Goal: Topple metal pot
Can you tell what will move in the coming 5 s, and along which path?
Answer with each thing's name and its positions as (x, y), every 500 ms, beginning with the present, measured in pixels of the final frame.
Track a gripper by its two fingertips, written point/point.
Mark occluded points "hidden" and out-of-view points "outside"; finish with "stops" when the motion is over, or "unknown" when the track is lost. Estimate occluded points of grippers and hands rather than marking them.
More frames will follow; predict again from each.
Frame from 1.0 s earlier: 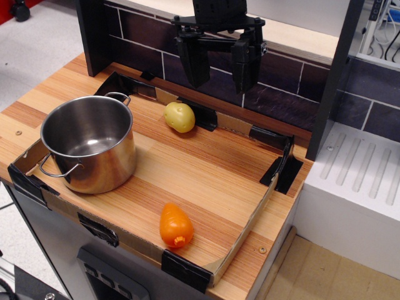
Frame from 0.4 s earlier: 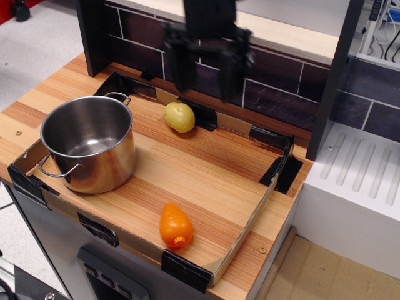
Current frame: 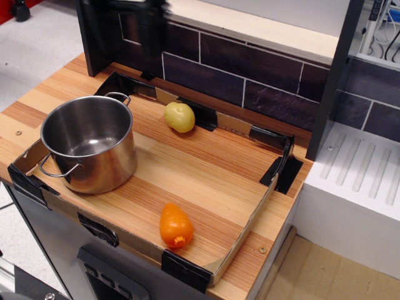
stainless steel pot: (91, 144) (91, 144) (91, 144) (91, 144) (91, 144) (91, 141) (91, 122) (87, 128) (86, 129) (97, 134) (109, 138)
black robot gripper: (112, 51)/(151, 54) (79, 65)/(113, 72) (45, 79)/(74, 91) (61, 93)/(88, 109) (59, 109)/(82, 124) (61, 111)/(69, 117) (52, 94)/(59, 98) (50, 98)/(60, 104) (53, 99)/(63, 107) (62, 97)/(96, 112) (71, 96)/(129, 116)

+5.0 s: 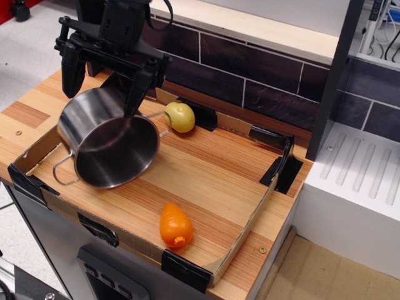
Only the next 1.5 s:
stainless steel pot: (109, 138) (129, 129) (130, 128) (126, 130)
black robot gripper: (71, 96)/(129, 116) (72, 89)/(129, 106) (69, 64)/(126, 73) outside

